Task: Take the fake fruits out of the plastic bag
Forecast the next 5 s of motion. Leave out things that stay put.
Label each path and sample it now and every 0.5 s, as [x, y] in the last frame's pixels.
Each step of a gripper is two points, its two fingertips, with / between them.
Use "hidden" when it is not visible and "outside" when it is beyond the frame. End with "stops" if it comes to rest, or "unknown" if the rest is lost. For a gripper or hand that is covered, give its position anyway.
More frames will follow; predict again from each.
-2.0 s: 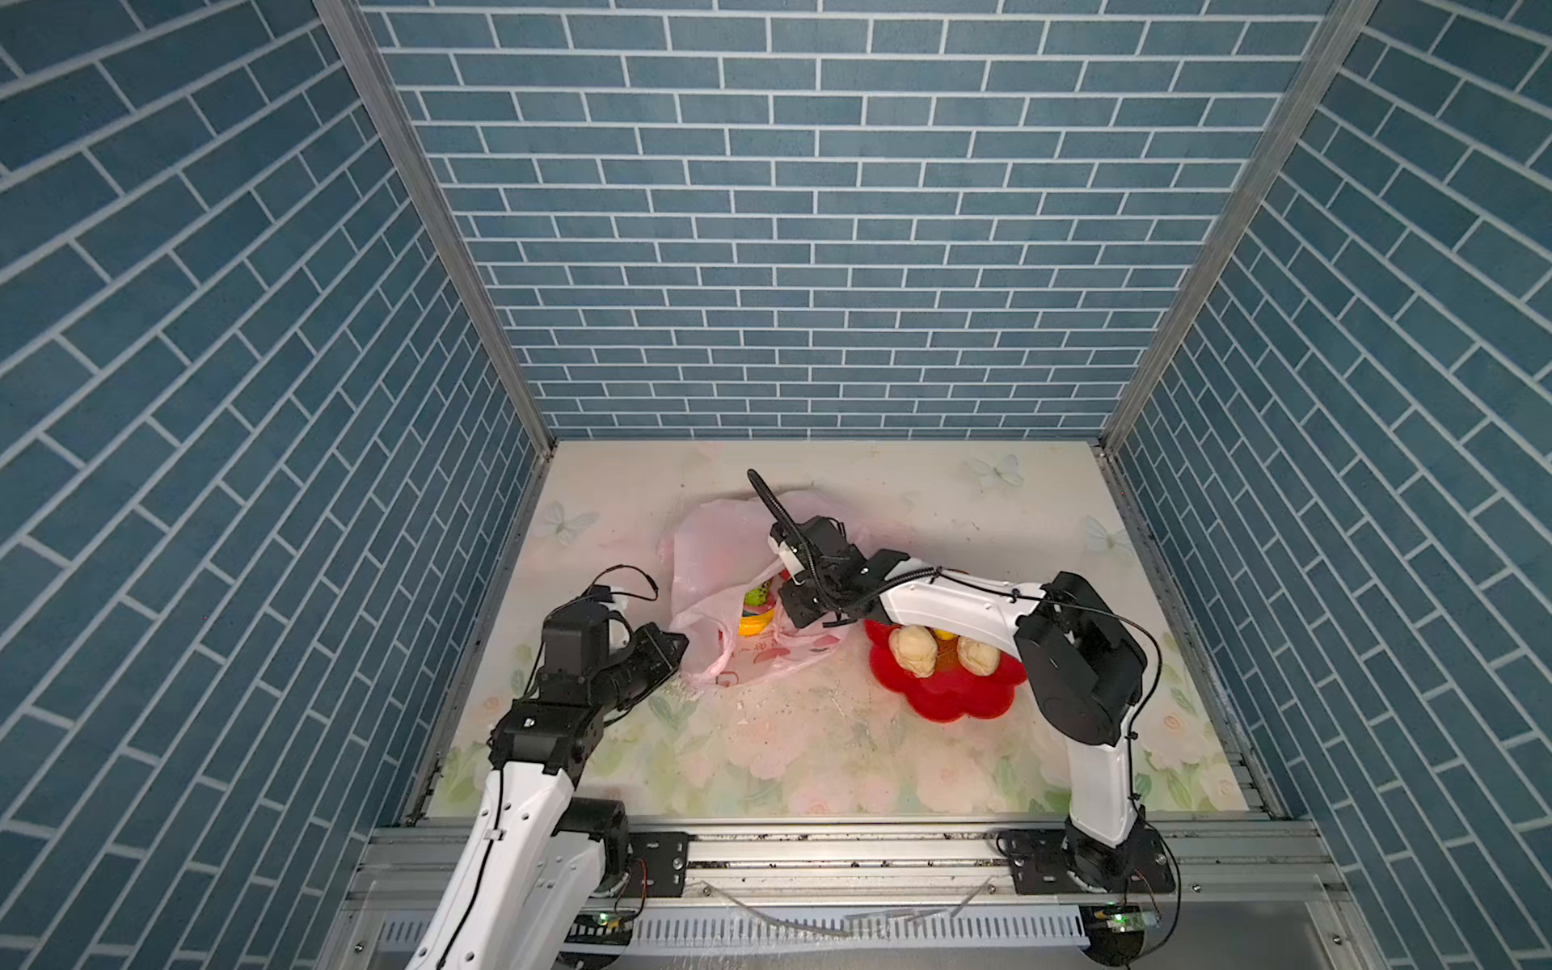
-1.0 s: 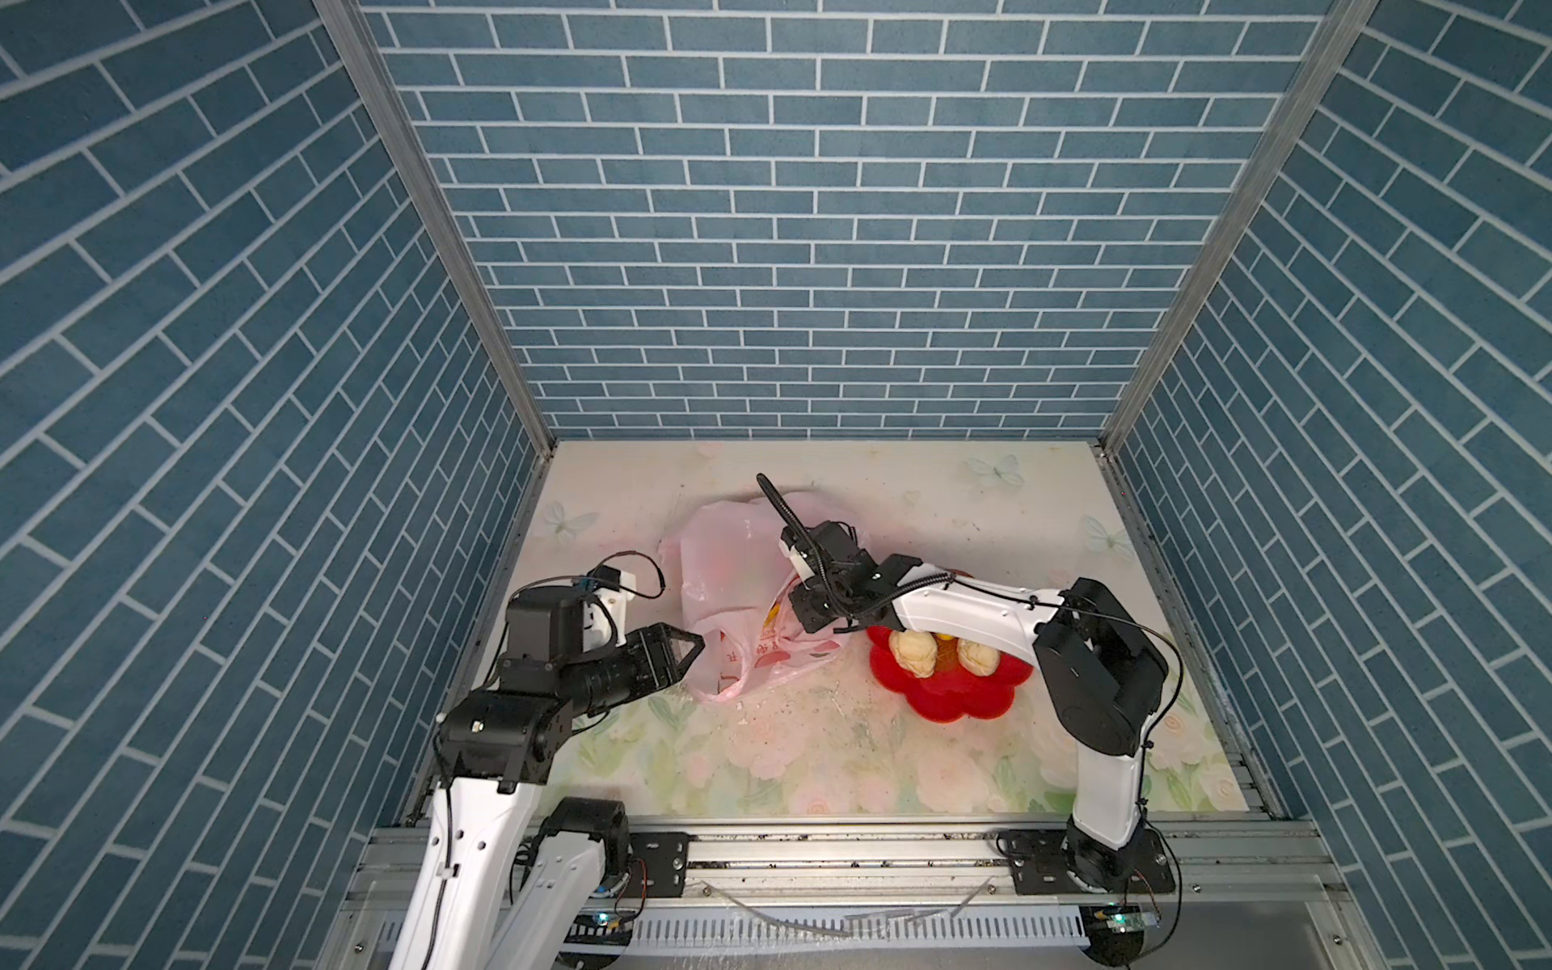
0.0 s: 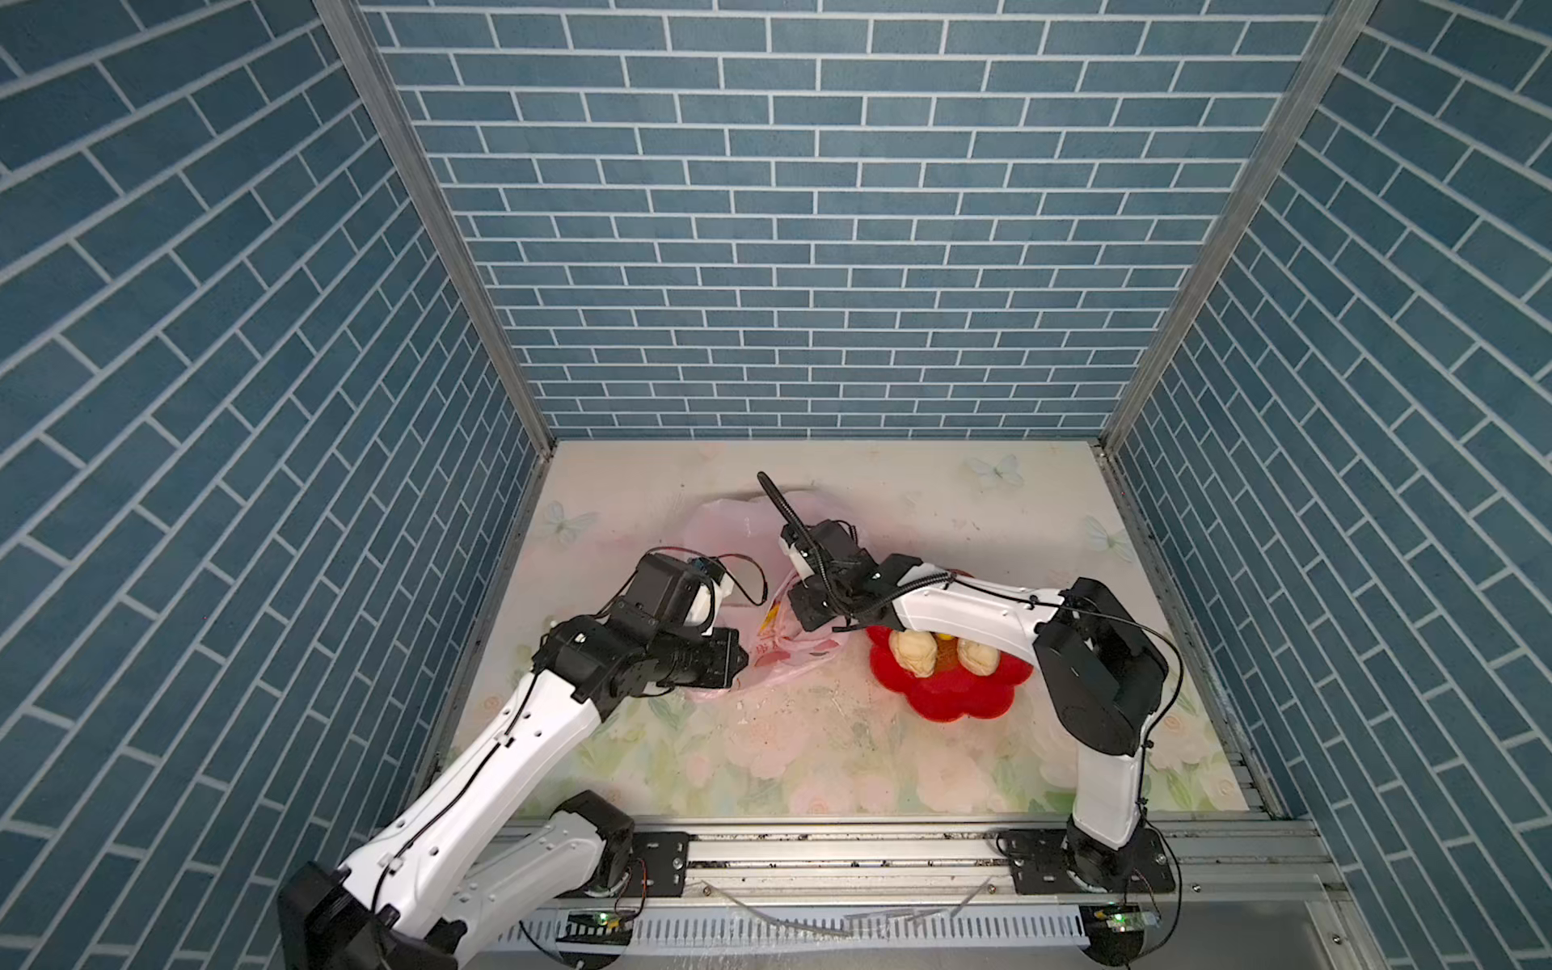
yellow banana: [771, 616] [755, 622] [747, 622] [742, 621] stops
robot's left gripper: [742, 661]/[747, 661] [698, 654]/[698, 654] [684, 652]/[684, 652] stops
robot's right gripper: [796, 599]/[804, 595] [777, 606]/[787, 599] [751, 625]/[760, 616] [733, 621]/[744, 609] stops

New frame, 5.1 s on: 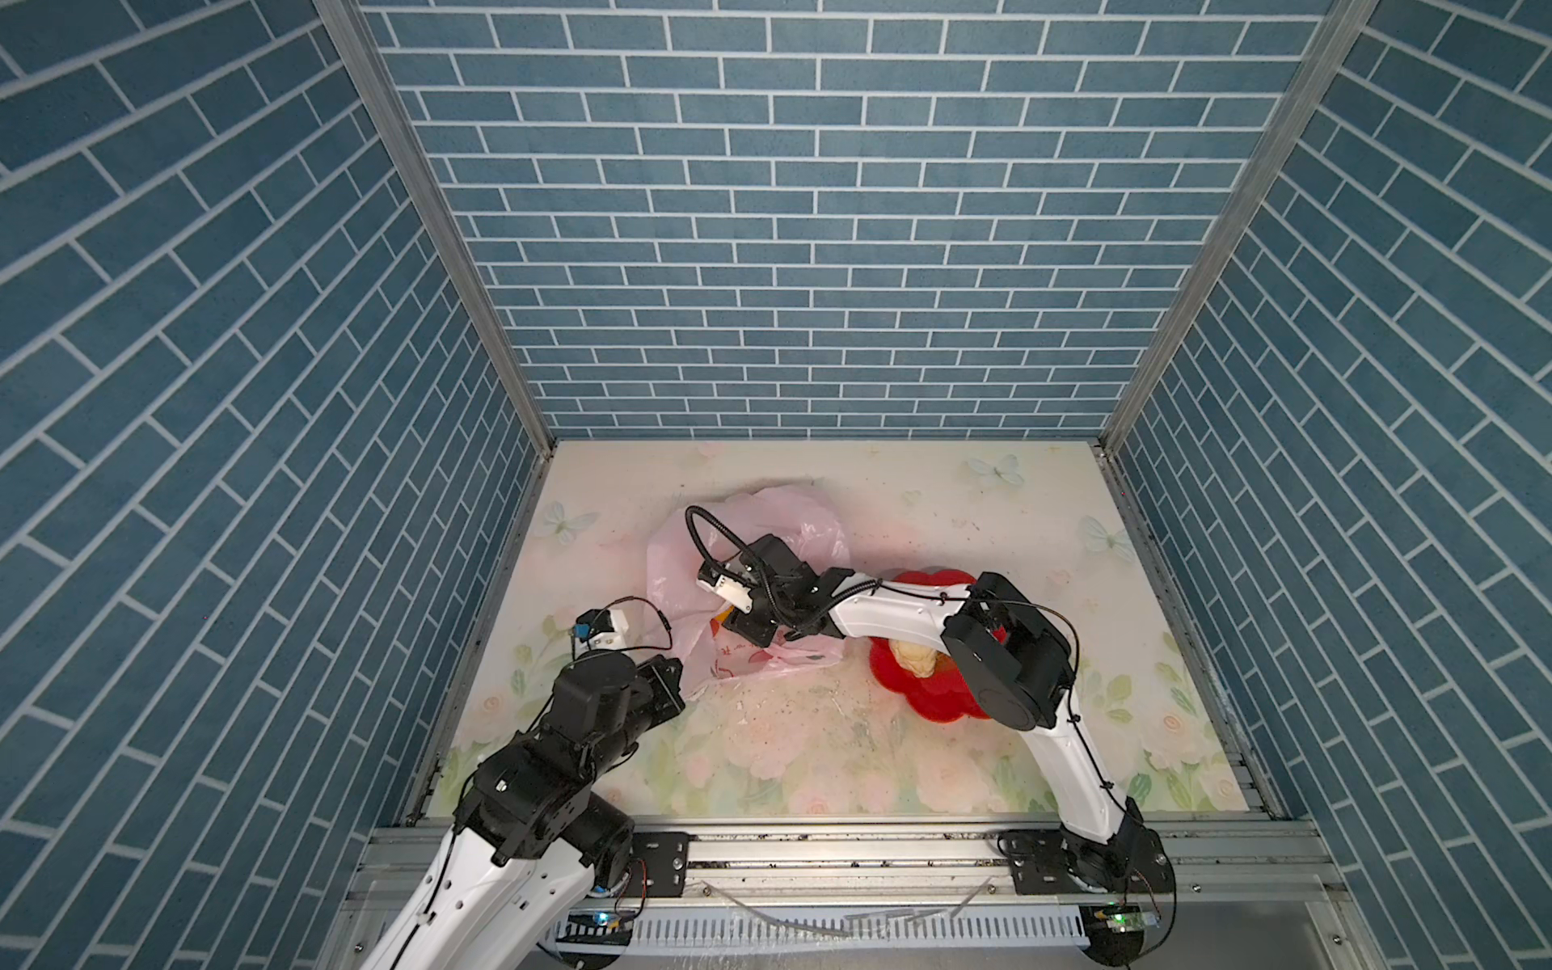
yellow banana: [732, 616] [732, 616] [732, 616] [732, 616] [732, 618] [732, 614] [737, 616] [777, 619] [816, 623] [856, 619] [906, 616]
robot's left gripper: [680, 664]/[680, 664] [680, 665]/[680, 665] [680, 665]/[680, 665] [681, 664]/[681, 664] [688, 653]/[688, 653] [698, 656]/[698, 656] [698, 653]/[698, 653] [700, 649]/[700, 649] stops
robot's right gripper: [723, 628]/[735, 603] [721, 625]/[731, 604] [720, 623]/[727, 605] [722, 624]/[727, 611] [730, 637]/[735, 625] [731, 632]/[736, 619] [743, 638]/[748, 625] [772, 652]/[778, 638] [822, 659]/[830, 645] [861, 659]/[870, 646] [909, 653]/[920, 644]

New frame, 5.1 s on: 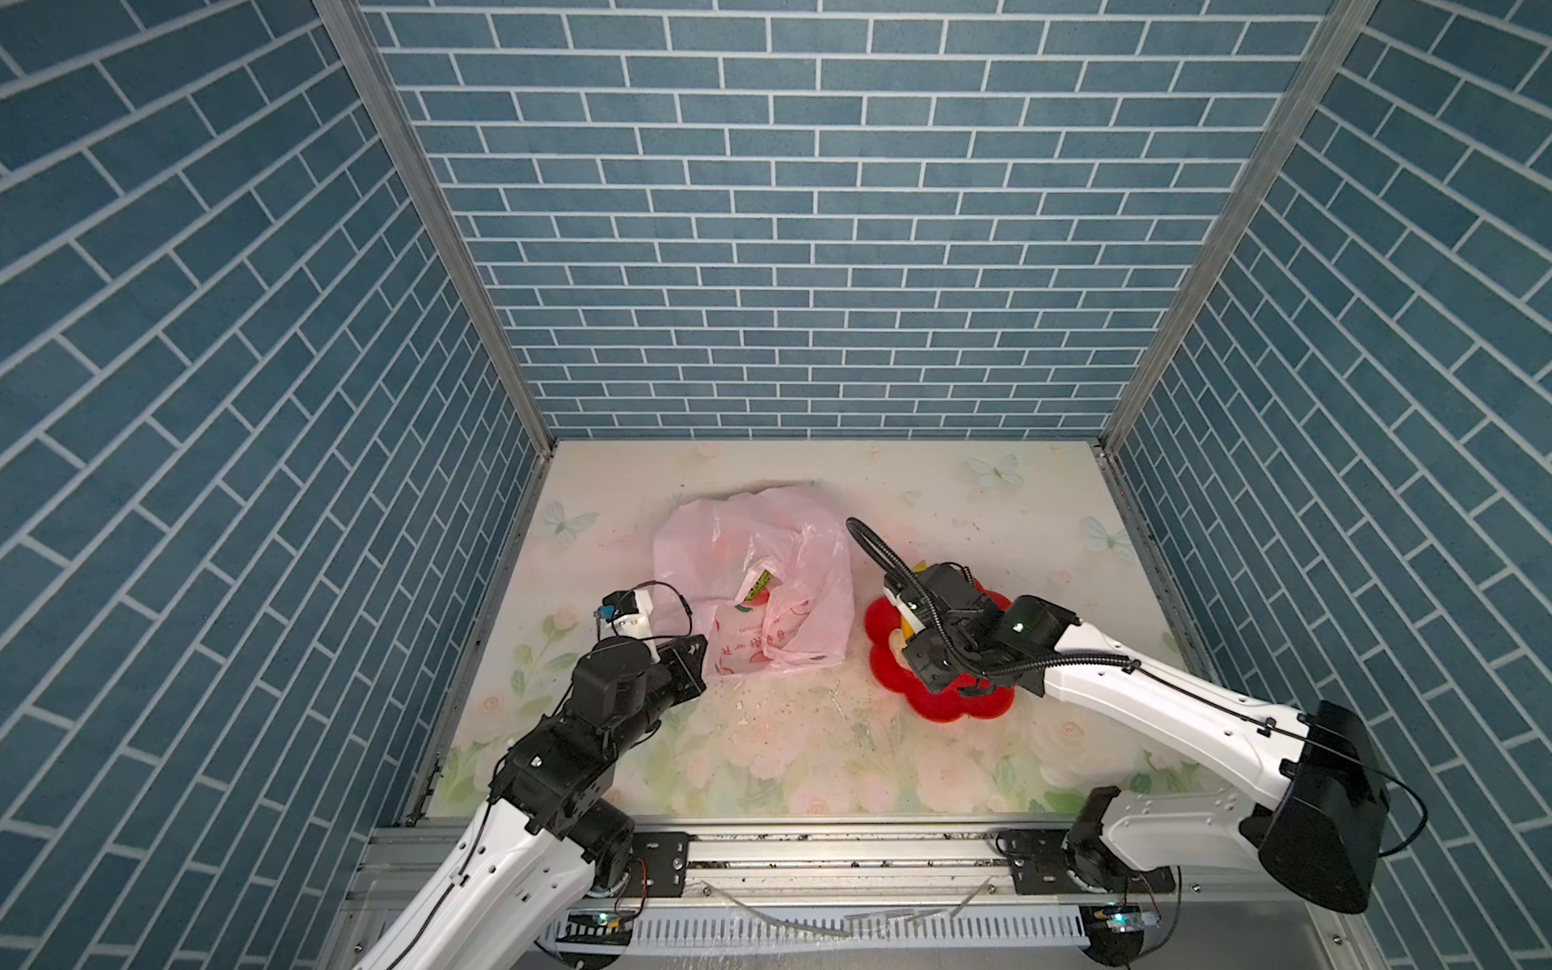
yellow banana: [917, 616] [938, 621] [943, 619] [946, 616] [950, 620] [952, 632] [955, 652] stops
robot's right gripper: [915, 652]/[927, 642] [933, 659]/[945, 651] [937, 654]/[949, 647] [940, 650]/[953, 643] [940, 656]/[953, 649] [938, 659]/[954, 650] [939, 663]/[960, 651] [855, 592]/[875, 581] [770, 600]/[791, 588] [729, 588]/[755, 574] [724, 577]/[752, 563]

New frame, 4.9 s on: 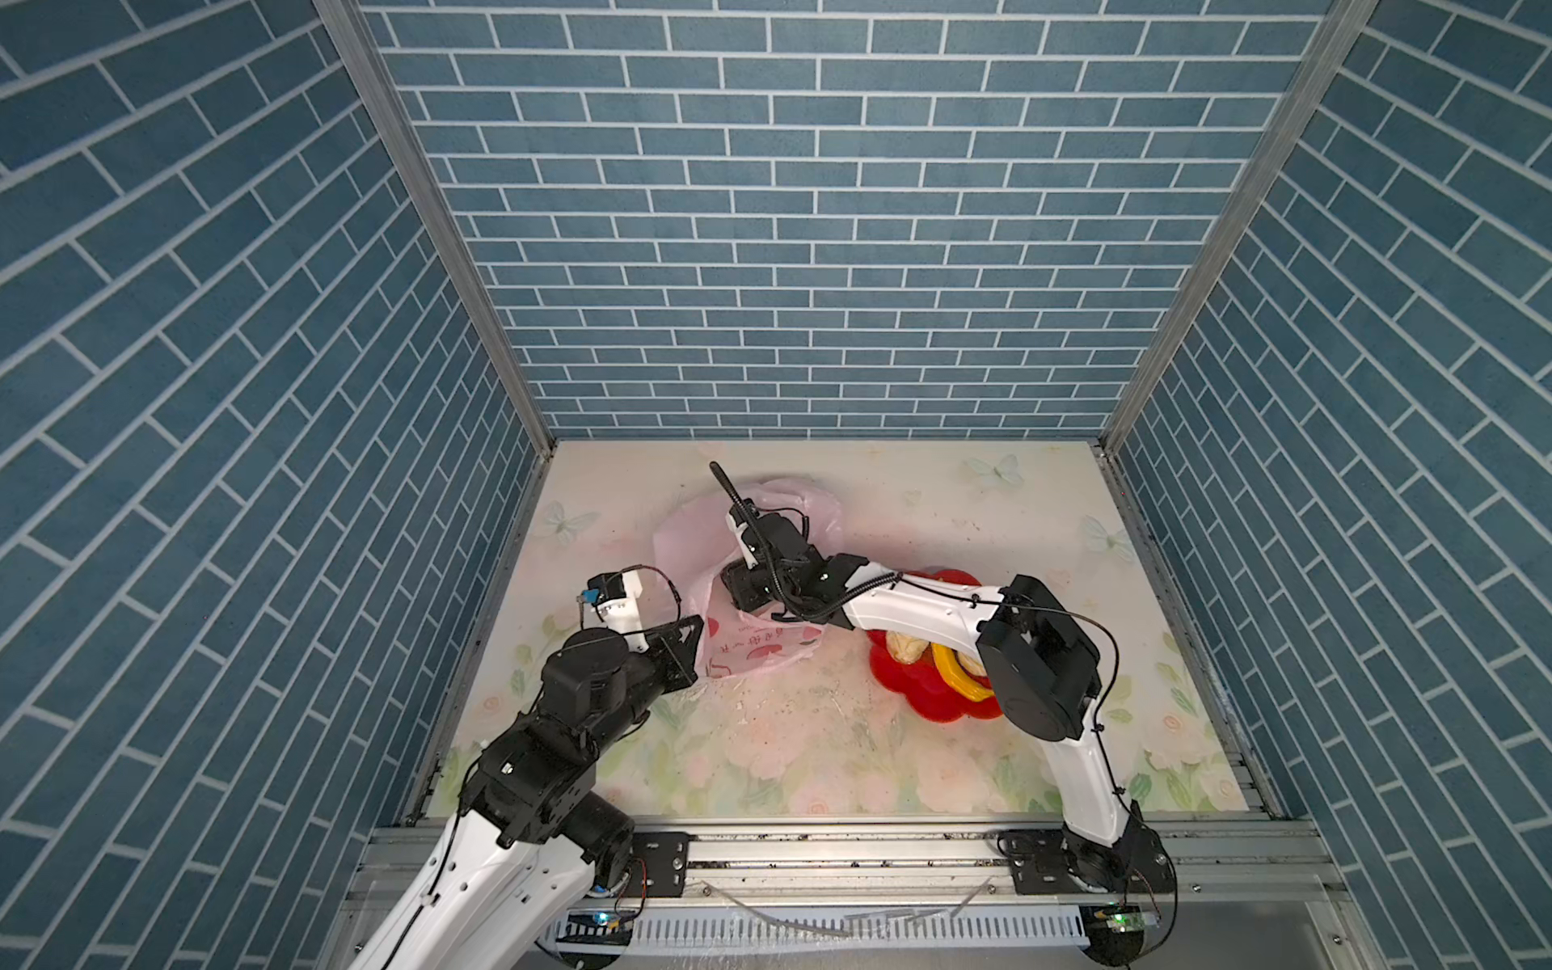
robot's right gripper: [723, 577]/[751, 563] [713, 581]/[737, 569] [709, 586]/[713, 584] [751, 606]/[759, 603] [746, 618]/[756, 613] [695, 607]/[706, 601] [719, 576]/[747, 561] [718, 569]/[755, 548] [721, 587]/[762, 563] stops

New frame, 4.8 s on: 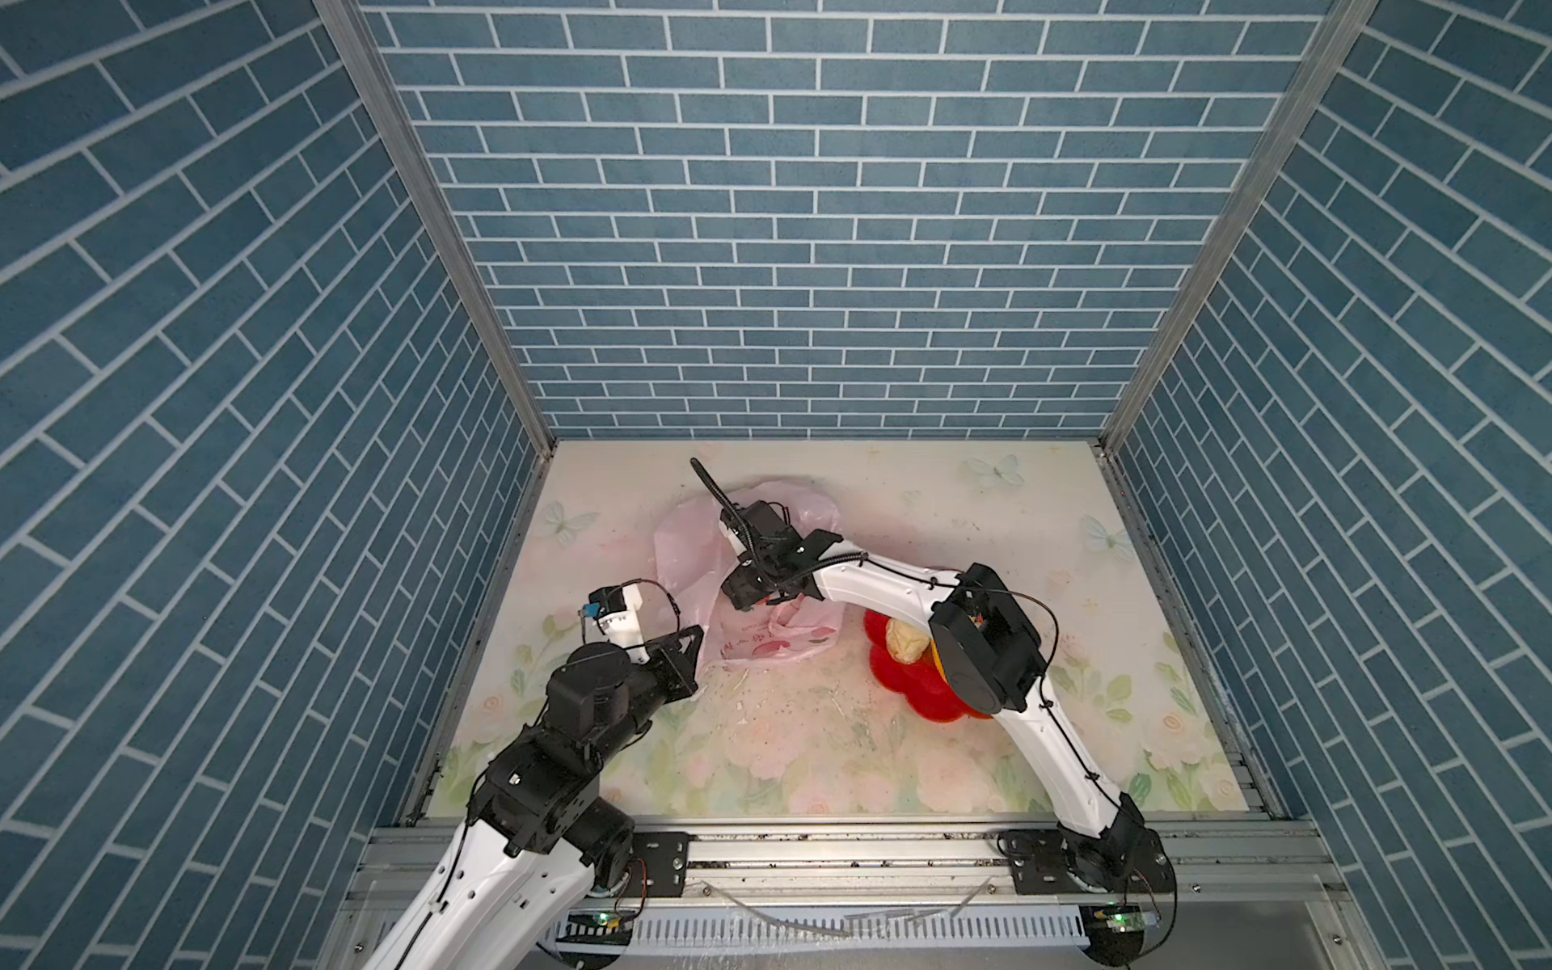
bumpy green fruit: hidden [747, 592] hidden hidden hidden hidden hidden hidden [941, 689] stops
robot's right gripper: [725, 587]/[756, 569] [736, 598]/[767, 578] [770, 630]/[803, 608] [860, 643]/[898, 629] [921, 678]/[964, 673] [932, 693]/[974, 690] [927, 695]/[977, 692] [926, 670]/[966, 666] [806, 573]/[844, 563] [768, 555]/[805, 541] [772, 521]/[777, 519]

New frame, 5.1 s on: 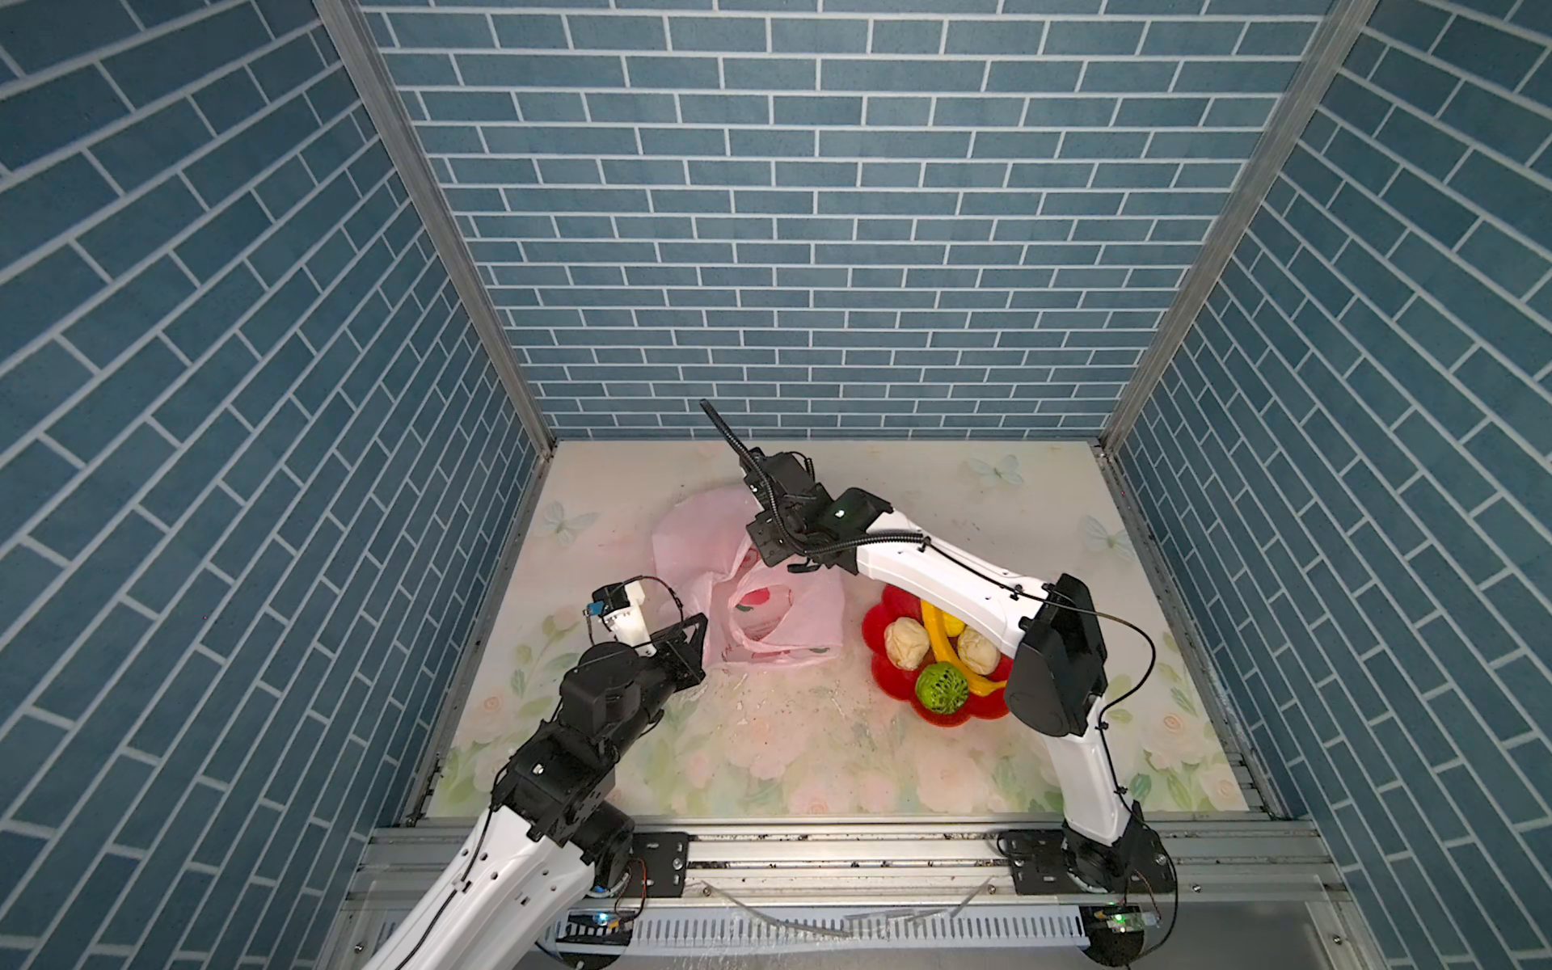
robot's left gripper: [705, 618]/[705, 618] [702, 616]/[702, 616] [700, 620]/[700, 620] [696, 629]/[696, 629] [694, 636]/[694, 636] [690, 628]/[690, 628] [683, 635]/[683, 635] stops
robot's right gripper: [768, 525]/[769, 524] [732, 545]/[732, 545] [736, 574]/[736, 574] [759, 588]/[773, 569] [779, 593]/[797, 574] [730, 629]/[740, 621] [719, 623]/[746, 604] [718, 609]/[751, 590] [714, 620]/[745, 601] stops

